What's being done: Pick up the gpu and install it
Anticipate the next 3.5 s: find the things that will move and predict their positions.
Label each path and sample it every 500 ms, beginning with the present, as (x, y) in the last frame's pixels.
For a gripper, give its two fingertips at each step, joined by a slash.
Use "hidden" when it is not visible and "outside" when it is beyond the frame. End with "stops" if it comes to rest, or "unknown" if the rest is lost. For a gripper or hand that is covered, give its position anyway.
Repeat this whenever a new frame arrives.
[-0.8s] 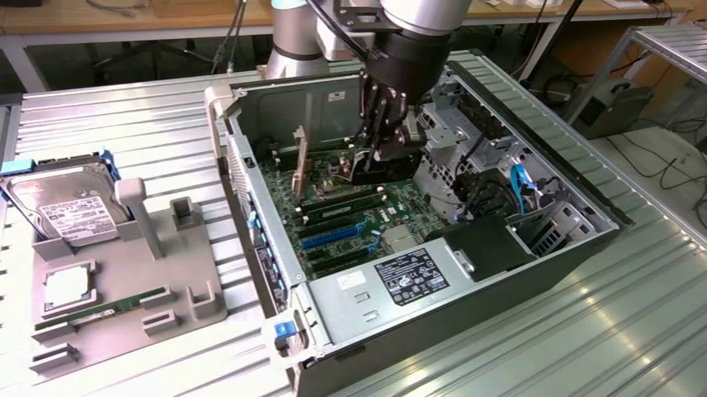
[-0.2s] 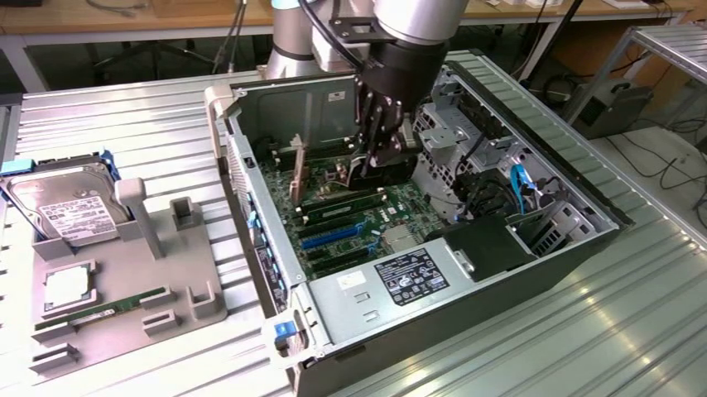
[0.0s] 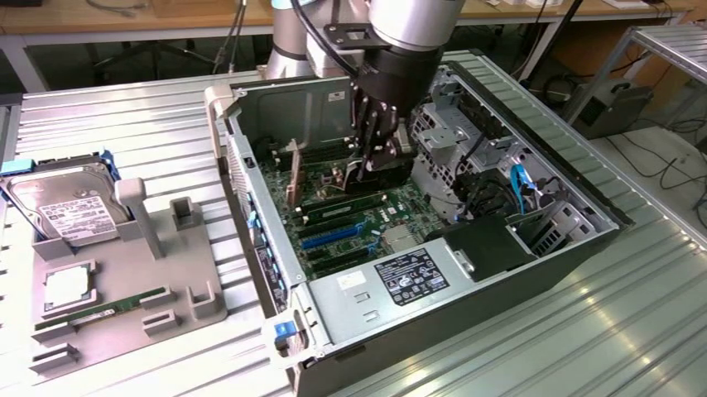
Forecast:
graphics card with metal bracket: (350, 178) (345, 184) (342, 189) (339, 194) (337, 199) (335, 203) (333, 206) (332, 211)
gripper: (362, 169)/(366, 178) (354, 175)/(358, 185) (351, 180)/(355, 190) (349, 185)/(354, 195) (347, 190)/(352, 199) (345, 193)/(350, 203) (345, 197)/(350, 206) (344, 203)/(349, 212)

